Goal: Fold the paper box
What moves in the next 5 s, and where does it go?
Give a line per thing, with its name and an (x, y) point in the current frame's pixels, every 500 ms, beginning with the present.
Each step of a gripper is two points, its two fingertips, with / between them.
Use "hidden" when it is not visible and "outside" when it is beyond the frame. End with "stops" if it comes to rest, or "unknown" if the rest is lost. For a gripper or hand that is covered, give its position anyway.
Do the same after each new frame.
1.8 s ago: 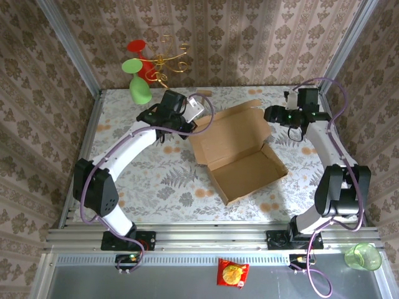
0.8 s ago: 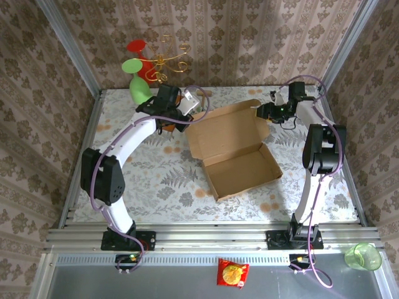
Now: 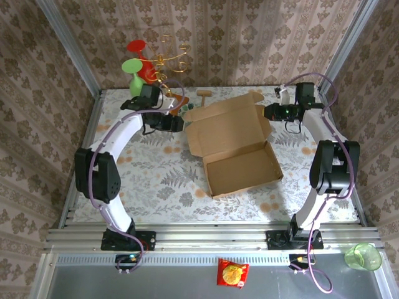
brown cardboard box: (234, 145) (234, 148) (232, 139) (232, 136) (235, 137) (238, 139) (242, 148) (244, 154) (244, 154) (242, 152) (241, 150)
robot's left gripper: (172, 126)/(182, 127) (184, 131)/(194, 132) (194, 127)/(194, 127) (192, 109)/(192, 109) (196, 119)/(196, 119) (205, 128)/(205, 128) (211, 140)/(211, 140) (211, 146)/(212, 146) (212, 151)/(212, 151) (212, 151)/(212, 151) (200, 157)/(216, 162)
robot's right gripper: (263, 112)/(263, 112) (264, 116)/(264, 116) (263, 117)/(263, 117) (261, 106)/(261, 106) (262, 115)/(263, 116) (264, 121)/(269, 123) (268, 136)/(274, 139) (271, 147)/(277, 155) (270, 154)/(273, 165) (261, 145)/(262, 156) (259, 154)/(259, 160)

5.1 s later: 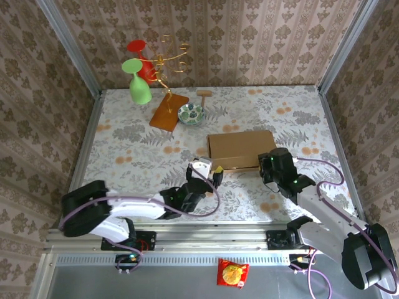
brown cardboard box: (241, 151) (240, 155) (240, 155) (239, 155) (238, 155) (238, 154) (235, 151) (233, 148) (231, 146) (229, 146) (226, 146)
robot's left gripper: (202, 161)/(218, 166) (186, 142)/(198, 140) (200, 155)/(209, 153) (205, 153)/(212, 152) (209, 153)/(210, 153) (203, 151)/(203, 151) (202, 151)/(202, 151) (196, 150)/(198, 149) (179, 129)/(188, 127) (168, 120)/(181, 123) (179, 122)/(192, 138)
robot's right gripper: (259, 157)/(260, 163) (256, 168)/(259, 179) (264, 156)/(272, 170) (284, 150)/(294, 162) (279, 146)/(289, 158) (269, 139)/(277, 152) (261, 146)/(269, 159) (252, 141)/(256, 149) (251, 136)/(252, 146) (246, 150)/(247, 161) (242, 149)/(244, 159)

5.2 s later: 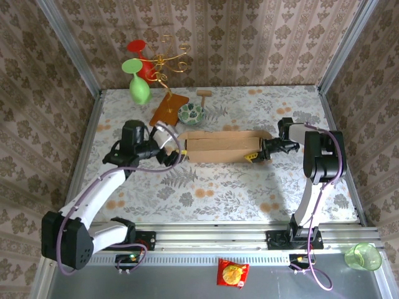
robot's left gripper: (174, 134)/(186, 151) (183, 136)/(192, 153) (194, 136)/(200, 152) (198, 139)/(202, 150) (200, 141)/(203, 150) (197, 141)/(200, 149) (195, 142)/(198, 151) stops
robot's right gripper: (244, 147)/(245, 157) (245, 147)/(247, 157) (246, 146)/(248, 156) (247, 146)/(249, 155) (251, 142)/(255, 156) (290, 112)/(295, 125) (271, 117)/(280, 115) (264, 129)/(272, 125) (262, 128)/(267, 125) (262, 128)/(264, 126) (261, 126)/(261, 126)

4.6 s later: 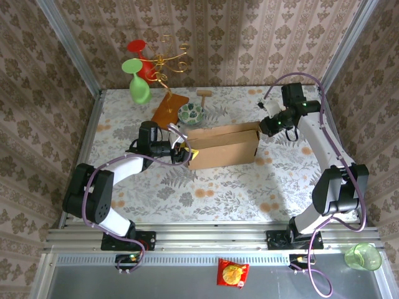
robot's left gripper: (195, 143)/(198, 152) (194, 143)/(198, 152) (194, 143)/(198, 151) (194, 143)/(198, 152) (195, 142)/(198, 151) (185, 134)/(194, 146) (171, 130)/(183, 141) (171, 125)/(178, 129) (177, 131)/(183, 137) (180, 134)/(185, 138) (173, 127)/(183, 137)
robot's right gripper: (262, 128)/(263, 127) (260, 126)/(260, 126) (258, 127)/(259, 127) (258, 129)/(258, 129) (259, 135)/(260, 135) stops

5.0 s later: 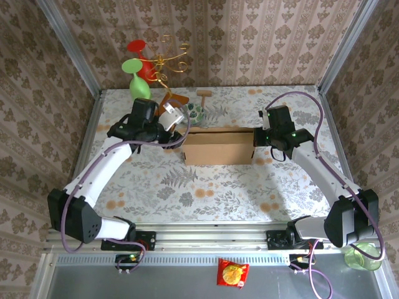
robot's left gripper: (174, 127)/(183, 137) (171, 124)/(179, 137) (179, 127)/(183, 134) (181, 130)/(185, 135) (181, 129)/(184, 133) (182, 130)/(185, 133) (184, 131)/(185, 132) stops

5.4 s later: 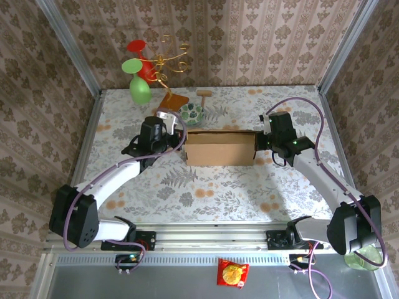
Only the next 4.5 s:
robot's left gripper: (187, 133)/(187, 133) (187, 135)/(187, 135) (186, 139)/(187, 139) (187, 140)/(187, 140) (188, 140)/(188, 140) (188, 140)/(188, 140) (188, 141)/(188, 141) (180, 147)/(191, 149) (172, 133)/(181, 126) (183, 138)/(190, 131)
robot's right gripper: (257, 137)/(258, 137) (257, 137)/(257, 137) (257, 138)/(258, 138) (255, 142)/(262, 142) (255, 134)/(266, 145) (257, 136)/(260, 152) (260, 138)/(261, 149) stops

